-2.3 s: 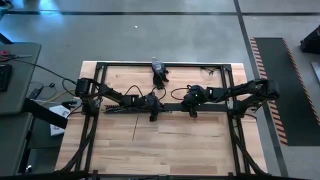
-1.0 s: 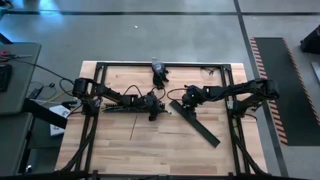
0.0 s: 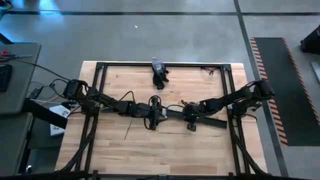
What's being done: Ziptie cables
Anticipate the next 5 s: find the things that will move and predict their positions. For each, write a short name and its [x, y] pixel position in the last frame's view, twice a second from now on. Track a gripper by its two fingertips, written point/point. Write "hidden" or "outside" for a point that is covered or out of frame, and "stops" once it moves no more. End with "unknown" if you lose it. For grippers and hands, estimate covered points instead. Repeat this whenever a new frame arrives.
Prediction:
long black duct cover: [195, 119] [195, 123] [195, 122] [195, 124] [196, 135] [194, 130] [192, 128] stops
left gripper: [167, 119]/[166, 108] [167, 127]/[170, 116] [167, 125]/[168, 118] [166, 125]/[167, 120] [166, 130]/[167, 126] [166, 130]/[166, 126] [165, 129]/[166, 125] [165, 129]/[166, 125] [164, 128]/[165, 123] [163, 126]/[164, 120] [162, 126]/[165, 117]
right gripper: [185, 113]/[183, 120] [187, 120]/[186, 125] [187, 119]/[186, 125] [186, 118]/[185, 124] [183, 115]/[185, 121] [185, 116]/[184, 122] [186, 120]/[185, 124] [186, 121]/[186, 125] [187, 121]/[187, 128] [187, 122]/[187, 131] [185, 122]/[186, 132]

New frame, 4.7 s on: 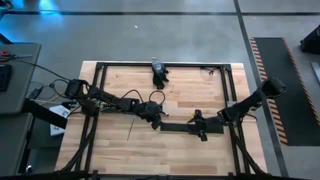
long black duct cover: [192, 128] [192, 128] [192, 128] [192, 128] [192, 128] [193, 129] [194, 130] [192, 134] stops
left gripper: [163, 125]/[164, 119] [162, 127]/[166, 116] [168, 120]/[165, 112] stops
right gripper: [187, 122]/[187, 132] [184, 122]/[186, 132] [183, 122]/[183, 132] [182, 122]/[183, 132] [182, 123]/[182, 132] [182, 123]/[182, 132] [184, 123]/[186, 129] [184, 122]/[182, 128] [184, 123]/[180, 129] [183, 124]/[179, 132] [182, 126]/[179, 136]

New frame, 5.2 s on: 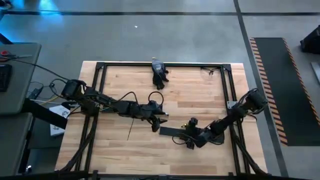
long black duct cover: [191, 135] [192, 134] [193, 133] [194, 130] [196, 126] [198, 123] [198, 123] [197, 122] [197, 118] stops
left gripper: [167, 120]/[166, 113] [167, 120]/[166, 113] [167, 122]/[166, 114] [165, 122]/[166, 114] [161, 117]/[162, 109] [157, 112]/[158, 104] [158, 112]/[159, 105] [159, 113]/[160, 106] [159, 115]/[160, 108] [160, 117]/[161, 110] [160, 118]/[161, 111]
right gripper: [182, 127]/[178, 137] [182, 127]/[179, 137] [182, 127]/[180, 136] [182, 126]/[181, 134] [183, 121]/[183, 130] [185, 118]/[184, 127] [185, 118]/[184, 127] [185, 116]/[184, 125] [185, 113]/[184, 122] stops

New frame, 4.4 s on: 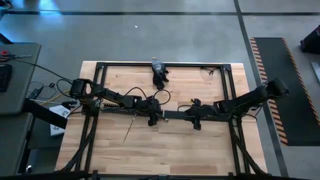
black zip tie: [130, 129] [131, 130] [133, 132] [134, 133] [134, 134] [135, 134] [135, 134] [135, 134] [135, 134] [135, 134] [133, 135]

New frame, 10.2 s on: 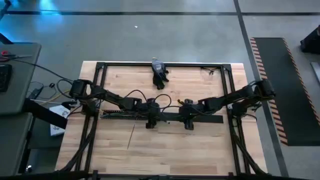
long black duct cover: [190, 118] [190, 118] [190, 118] [190, 118] [190, 118] [190, 117] [190, 117] [188, 116] [187, 116] [186, 117] [184, 117]
black zip tie: [131, 136] [131, 136] [130, 135] [130, 135] [130, 135] [130, 134] [130, 134] [130, 134] [128, 133] stops
right gripper: [180, 113]/[179, 122] [180, 113]/[179, 122] [180, 113]/[179, 122] [180, 113]/[179, 122] [180, 113]/[179, 122] [195, 109]/[197, 115] [205, 114]/[206, 120] [202, 114]/[204, 119] [201, 113]/[203, 119] [200, 114]/[202, 119] [198, 114]/[200, 120]

